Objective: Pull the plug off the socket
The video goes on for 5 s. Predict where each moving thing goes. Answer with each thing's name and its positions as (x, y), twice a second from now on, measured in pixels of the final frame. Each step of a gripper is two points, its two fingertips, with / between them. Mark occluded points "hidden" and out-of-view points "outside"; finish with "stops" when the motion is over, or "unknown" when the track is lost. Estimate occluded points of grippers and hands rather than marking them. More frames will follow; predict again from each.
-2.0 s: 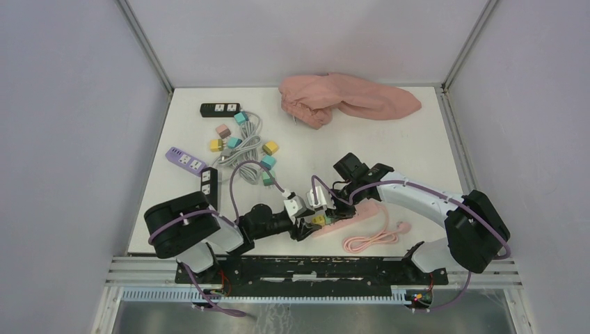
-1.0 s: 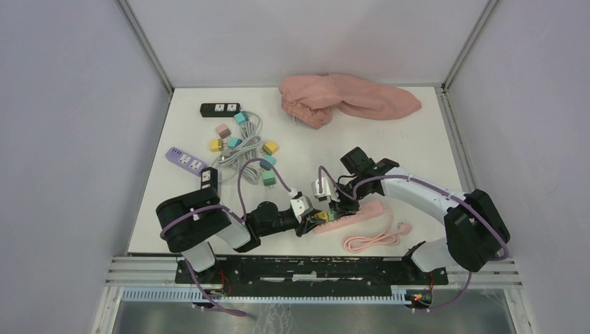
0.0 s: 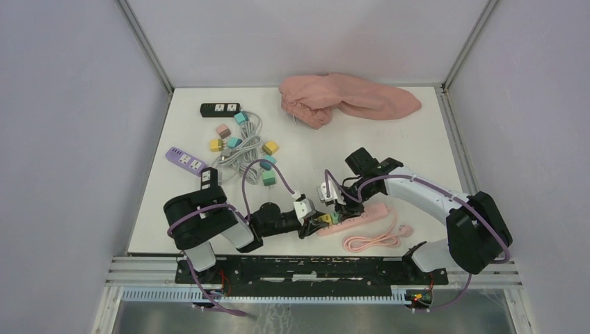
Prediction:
green cube plug: (336, 218) (336, 213) (335, 214) (337, 216) (336, 211) (338, 212) (335, 206) (338, 198) (337, 189) (334, 183) (333, 182)
robot's left gripper: (327, 215)/(329, 222) (326, 213)/(329, 219) (326, 214)/(328, 220) (328, 213)/(330, 220) (326, 213)/(329, 220) (328, 212)/(331, 219) (326, 214)/(329, 220) (315, 204)/(325, 223) (303, 194)/(319, 213) (304, 194)/(321, 211) (304, 193)/(321, 208)
robot's right gripper: (338, 220)/(335, 213) (339, 215)/(337, 208) (337, 216)/(335, 209) (339, 217)/(337, 210) (337, 214)/(335, 207) (340, 215)/(337, 208) (334, 209)/(333, 202) (340, 196)/(340, 189) (336, 188)/(337, 183) (334, 180)/(335, 177) (333, 179)/(335, 176)

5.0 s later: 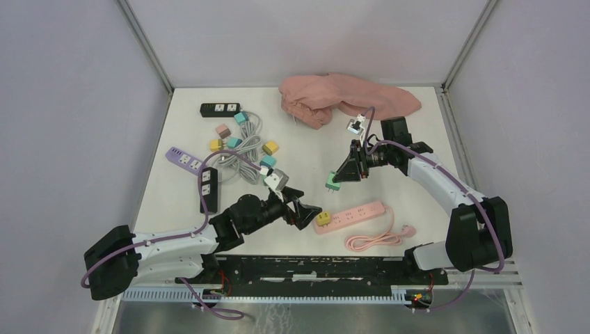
green cube plug: (333, 182) (332, 181) (332, 182) (332, 181) hidden (308, 185) (280, 172) hidden hidden hidden hidden
robot's left gripper: (304, 193)/(321, 207) (306, 191)/(325, 203) (312, 188)/(333, 197) (322, 179)/(341, 185) (328, 180)/(339, 184) (302, 187)/(312, 191) (272, 177)/(283, 178) (262, 174)/(272, 173) (260, 165)/(270, 163) (257, 161)/(267, 158) (253, 162)/(263, 159)

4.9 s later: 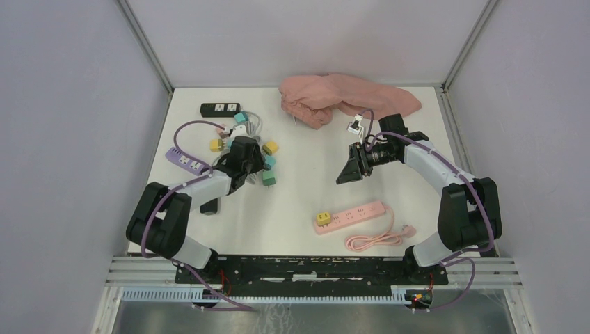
robot's left gripper: (253, 162)/(263, 159) (251, 161)/(268, 156) (258, 160)/(277, 156) (274, 170)/(289, 172) (292, 186)/(303, 196) (293, 187)/(302, 199) (292, 191)/(299, 206) (288, 191)/(296, 205) (284, 191)/(294, 205) stops
robot's right gripper: (337, 181)/(340, 178) (337, 181)/(340, 178) (337, 182)/(341, 179) (338, 183)/(341, 179) (338, 185)/(341, 180) (340, 186)/(342, 181) (338, 196)/(338, 188) (329, 214)/(326, 200) (333, 224)/(328, 205) (335, 225)/(328, 204) (327, 225)/(321, 208)

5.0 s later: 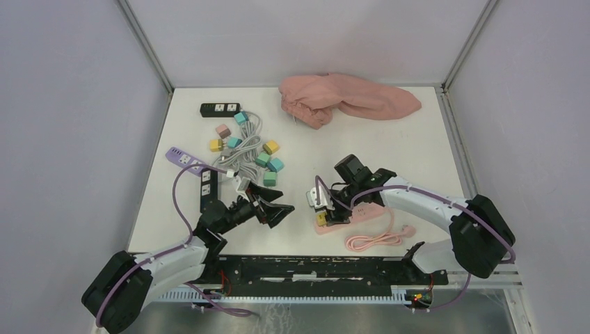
pink power strip: (350, 218) (353, 217) (364, 212) stops
yellow cube plug: (324, 219) (325, 218) (338, 207) (338, 211) stops
robot's left gripper: (283, 192)/(293, 206) (291, 201)/(301, 217) (309, 206)/(319, 229) (318, 207)/(328, 232) (322, 207)/(332, 231) (331, 208)/(338, 228) (334, 215)/(338, 226) stops
robot's right gripper: (327, 225)/(321, 210) (327, 220)/(325, 212) (341, 211)/(339, 203) (341, 214)/(339, 206) stops

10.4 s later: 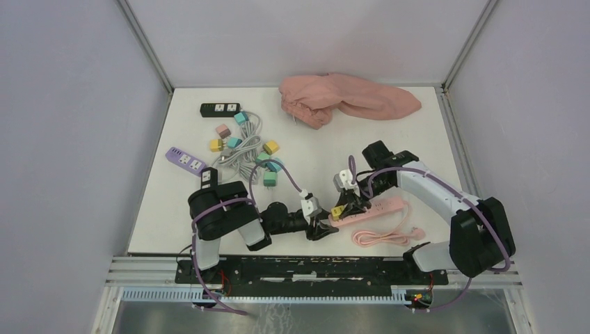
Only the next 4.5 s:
pink power strip: (367, 211) (365, 210) (367, 210) (359, 208) (355, 207) stops
yellow cube plug: (338, 211) (335, 211) (339, 209) (343, 202) (344, 202) (345, 199) (345, 195) (345, 194) stops
robot's left gripper: (336, 216)/(339, 228) (334, 215)/(338, 226) (336, 209)/(340, 220) (327, 213)/(332, 222) (324, 210)/(331, 222) (313, 199)/(327, 215) (299, 189)/(317, 204) (299, 190)/(318, 203) (305, 193)/(322, 205) (310, 192)/(328, 204)
robot's right gripper: (339, 216)/(335, 209) (337, 216)/(334, 208) (343, 210)/(340, 202) (338, 202)/(337, 195) (345, 209)/(342, 201) (345, 200)/(344, 194) (345, 196)/(344, 190) (344, 194)/(343, 188) stops

